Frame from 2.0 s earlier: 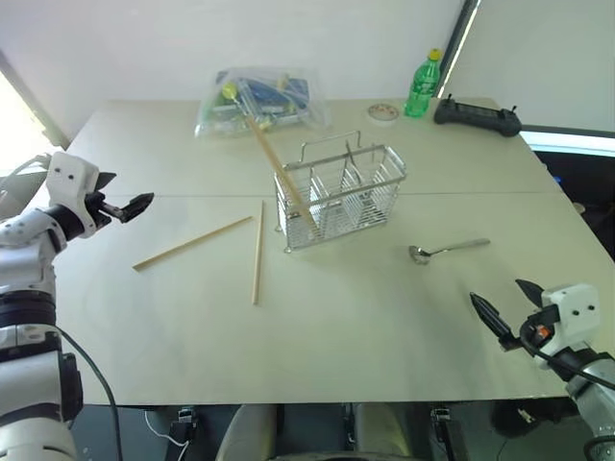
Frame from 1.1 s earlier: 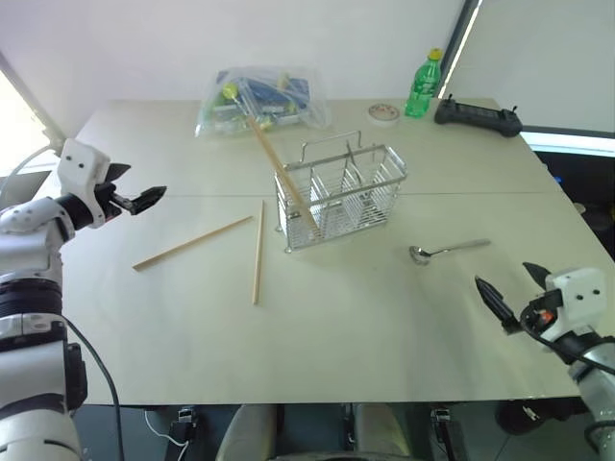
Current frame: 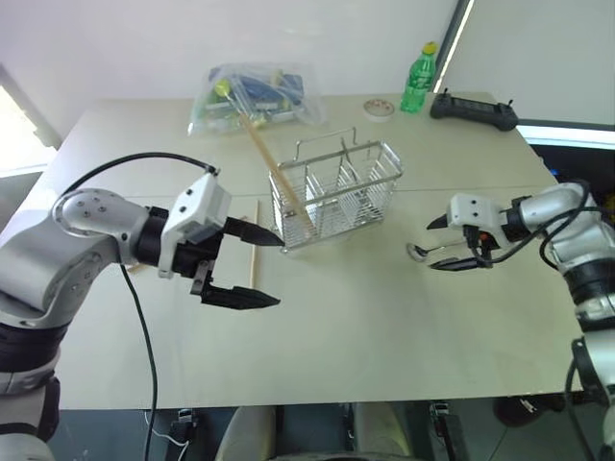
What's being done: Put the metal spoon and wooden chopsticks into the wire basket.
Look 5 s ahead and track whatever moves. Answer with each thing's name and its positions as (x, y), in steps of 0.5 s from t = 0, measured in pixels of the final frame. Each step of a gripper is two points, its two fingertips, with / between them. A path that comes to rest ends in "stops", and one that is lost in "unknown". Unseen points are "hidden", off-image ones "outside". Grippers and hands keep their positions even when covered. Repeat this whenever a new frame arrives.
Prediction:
metal spoon: (447, 249) (447, 249) (445, 248) (440, 248) (426, 249) (381, 235) (379, 202) (378, 170) (371, 163) (364, 169) (358, 175)
left gripper: (285, 244)/(281, 302) (278, 246)/(276, 305) (279, 237)/(279, 297) (281, 225)/(281, 284) (280, 210)/(281, 270) (272, 198)/(277, 254) (270, 185)/(276, 240) (267, 171)/(275, 226) (257, 153)/(269, 206) (223, 138)/(239, 189) (176, 147)/(192, 191)
right gripper: (426, 228)/(429, 266) (426, 229)/(430, 265) (429, 245)/(426, 253) (428, 248)/(426, 255) (417, 245)/(414, 253) (386, 224)/(384, 239) (385, 185)/(382, 197) (385, 147)/(381, 155) (388, 140)/(382, 149) (424, 146)/(411, 177) (437, 194)/(425, 241)

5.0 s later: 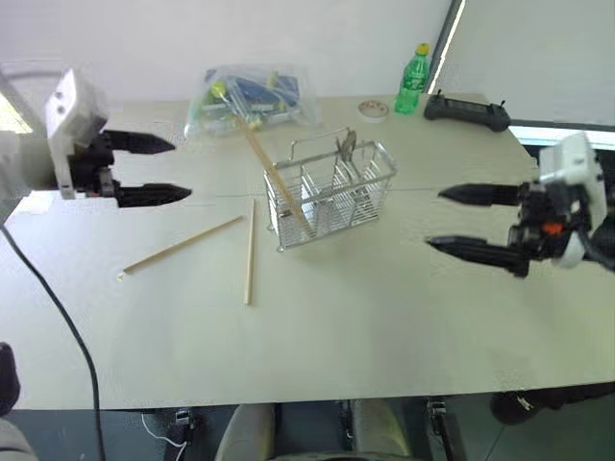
wooden chopstick: (185, 244) (188, 242) (190, 241) (190, 241) (191, 237) (190, 202) (210, 75) (290, 62) (306, 132) (315, 171) (315, 171)
left gripper: (176, 147)/(192, 191) (204, 178)/(215, 215) (226, 198)/(235, 230) (231, 206)/(239, 238) (232, 221)/(236, 227) (219, 173)/(223, 178) (186, 27)/(190, 32) outside (312, 60)/(334, 65) (294, 55)/(331, 65) (226, 68)/(241, 76)
right gripper: (437, 194)/(425, 241) (431, 211)/(410, 253) (428, 225)/(399, 263) (434, 226)/(402, 259) (439, 240)/(406, 276) (433, 242)/(403, 279) (429, 251)/(402, 290) (433, 246)/(405, 283) (438, 240)/(407, 275) (438, 234)/(408, 268) (434, 235)/(403, 266)

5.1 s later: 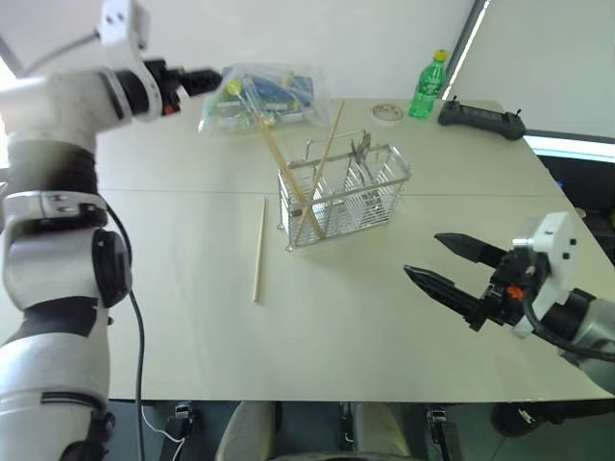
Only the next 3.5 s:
wooden chopstick: (257, 251) (257, 251) (257, 251) (265, 249) (256, 248) (270, 199) (289, 138) (307, 77)
left gripper: (212, 71)/(223, 78) (240, 181)/(255, 202) (254, 211)/(280, 223) (261, 213)/(285, 222) (264, 215)/(271, 218) (278, 154)/(285, 156) (296, 77)/(302, 78) (313, 0)/(320, 1)
right gripper: (433, 235)/(403, 266) (425, 240)/(395, 271) (421, 244)/(388, 273) (427, 241)/(393, 268) (432, 241)/(399, 268) (432, 243)/(399, 271) (432, 246)/(401, 274) (431, 250)/(403, 278)

